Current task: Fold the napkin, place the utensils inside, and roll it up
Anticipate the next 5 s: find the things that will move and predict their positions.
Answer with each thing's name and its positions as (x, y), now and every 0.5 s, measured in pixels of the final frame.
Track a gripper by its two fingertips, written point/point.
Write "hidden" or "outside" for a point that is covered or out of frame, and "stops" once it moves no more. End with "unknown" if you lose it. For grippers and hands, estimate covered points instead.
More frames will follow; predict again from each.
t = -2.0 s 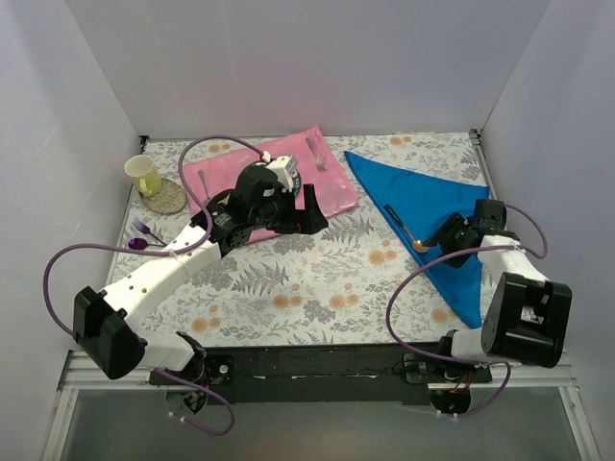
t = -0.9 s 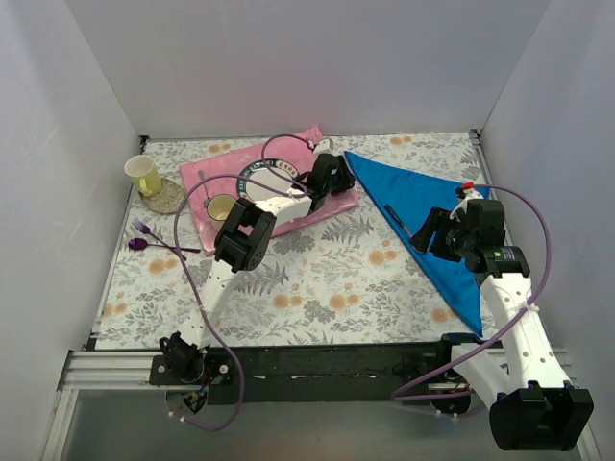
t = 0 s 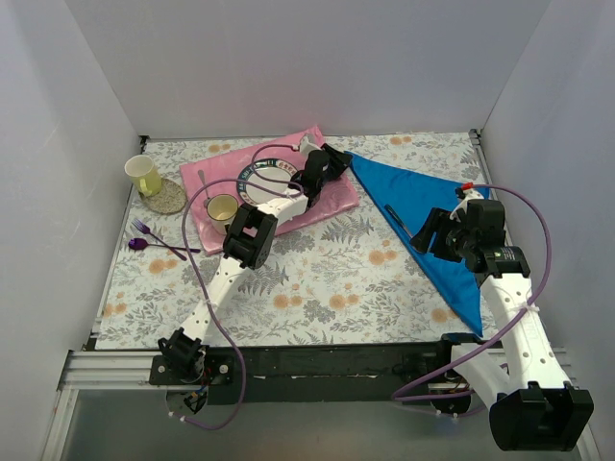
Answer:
blue cloth napkin: (438, 225) (438, 225) (438, 225) (439, 225) (440, 225) (441, 226) (445, 231) (448, 237) stops
robot's left gripper: (345, 162)/(351, 156) (346, 161)/(351, 156) (349, 162)/(353, 158) (352, 163)/(354, 162) (367, 172)/(369, 172) (382, 158)/(384, 157) (413, 187)/(415, 187) (425, 202)/(427, 203) (434, 218)/(435, 219) (416, 237)/(433, 244) (383, 198)/(399, 197)
robot's right gripper: (411, 240)/(431, 246) (412, 240)/(432, 245) (413, 239)/(433, 244) (413, 239)/(433, 244) (427, 233)/(448, 241) (429, 232)/(451, 241) (436, 231)/(457, 241) (439, 233)/(460, 244) (446, 233)/(464, 248) (450, 237)/(469, 253) (429, 260)/(442, 272)

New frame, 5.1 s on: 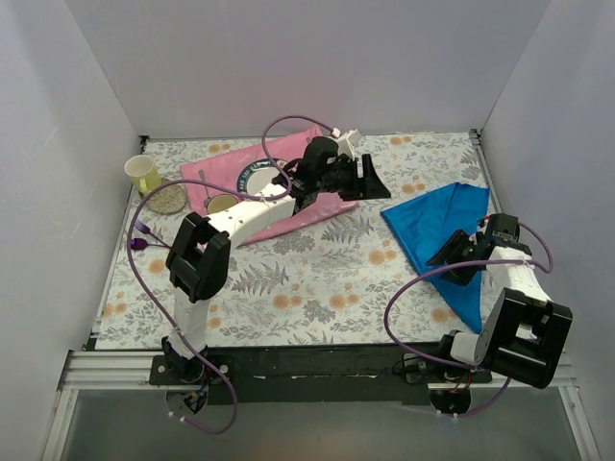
blue cloth napkin: (448, 240) (448, 240) (448, 240) (445, 236) (442, 231) (439, 225) stops
robot's left gripper: (376, 197)/(391, 196) (373, 223)/(388, 221) (371, 227)/(385, 224) (367, 230)/(382, 227) (352, 229)/(366, 225) (347, 227)/(361, 223) (344, 228)/(359, 223) (336, 208)/(354, 202) (344, 187)/(354, 182) (348, 173)/(357, 167) (341, 166)/(351, 157)
robot's right gripper: (428, 263)/(441, 275) (428, 273)/(435, 280) (430, 274)/(430, 274) (426, 208)/(426, 208) (394, 155)/(394, 155) (382, 142)/(382, 142) (364, 133)/(364, 133) (366, 136)/(380, 139) (377, 163)/(379, 163) (368, 171)/(369, 172) (364, 157)/(366, 158)

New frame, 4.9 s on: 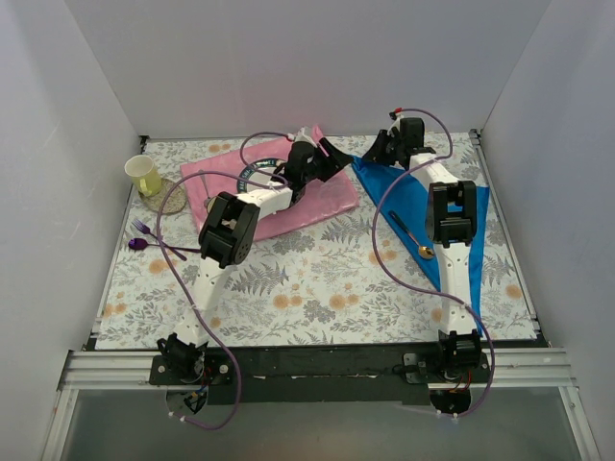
robot's left gripper: (342, 166)/(352, 158) (340, 174)/(349, 167) stops
robot's right gripper: (364, 157)/(367, 158) (360, 157)/(364, 158) (350, 161)/(353, 162) (353, 152)/(356, 153) (354, 154)/(359, 154) (354, 153)/(363, 152) (353, 163)/(362, 161) (352, 164)/(355, 162) (351, 163)/(356, 161) (352, 157)/(355, 155) (356, 154)/(365, 149)

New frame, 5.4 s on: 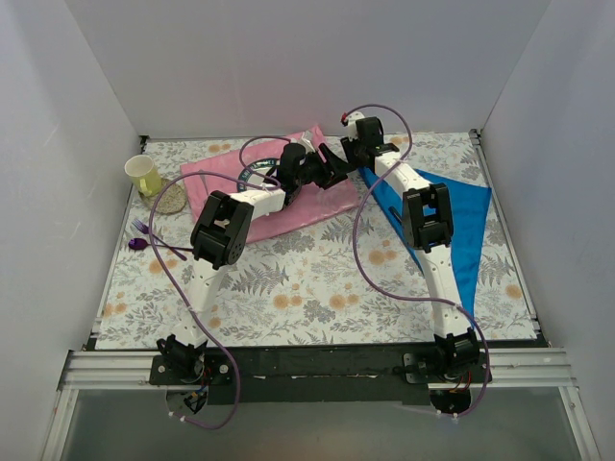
blue cloth napkin: (437, 224) (437, 224) (437, 225) (441, 227) (444, 232) (444, 234) stops
robot's left gripper: (347, 176)/(354, 168) (347, 176)/(355, 168) (342, 189)/(350, 180) (337, 186)/(345, 177) (338, 202)/(347, 193) (349, 213)/(358, 205) (356, 217)/(365, 209) (359, 221)/(368, 212) (367, 218)/(377, 211) (330, 211)/(341, 203) (319, 215)/(330, 206)
robot's right gripper: (352, 162)/(363, 157) (359, 159)/(361, 158) (359, 158)/(359, 158) (383, 162)/(383, 162) (400, 197)/(400, 197) (423, 217)/(423, 217) (426, 217)/(426, 217) (425, 227)/(434, 246) (411, 207)/(435, 212) (371, 234)/(386, 229) (375, 240)/(389, 233)

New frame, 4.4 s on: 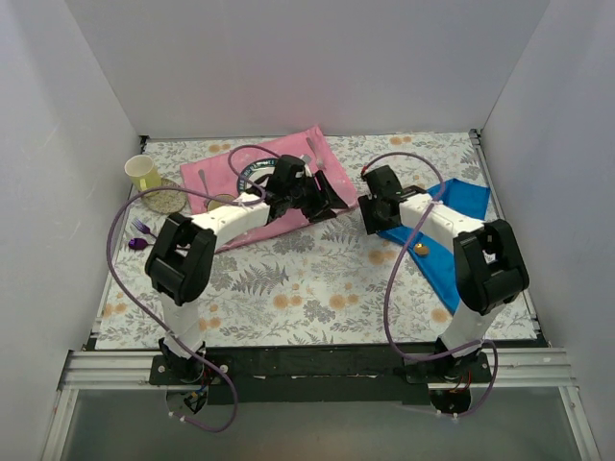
robot's left gripper: (336, 215)/(347, 206) (319, 215)/(330, 206) (321, 215)/(332, 206) (322, 215)/(333, 206) (323, 216)/(334, 208) (325, 217)/(335, 208) (331, 225)/(343, 215) (368, 224)/(379, 219) (379, 230)/(389, 226) stops
robot's right gripper: (372, 230)/(387, 226) (375, 240)/(389, 233) (375, 235)/(384, 229) (385, 229)/(385, 229) (424, 253)/(424, 253) (441, 265)/(441, 265) (432, 264)/(447, 277) (431, 230)/(452, 238) (414, 231)/(423, 233) (402, 228)/(411, 230) (400, 228)/(406, 228)

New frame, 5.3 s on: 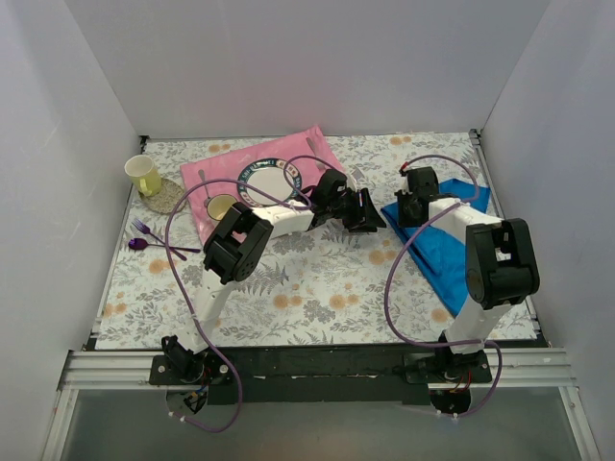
robot's left gripper: (377, 229)/(386, 225) (374, 231)/(383, 226) (372, 229)/(382, 223) (377, 225)/(386, 219) (363, 238)/(374, 232) (339, 228)/(350, 222) (338, 241)/(350, 235) (339, 247)/(351, 242) (342, 244)/(354, 240) (341, 239)/(352, 234) (343, 237)/(353, 230)
robot's right gripper: (402, 223)/(403, 223) (397, 215)/(398, 214) (391, 215)/(400, 215) (426, 242)/(438, 245) (447, 255)/(467, 270) (456, 296)/(466, 314) (475, 288)/(490, 311) (466, 308)/(475, 323) (462, 315)/(475, 336) (460, 314)/(473, 335) (461, 319)/(462, 319)

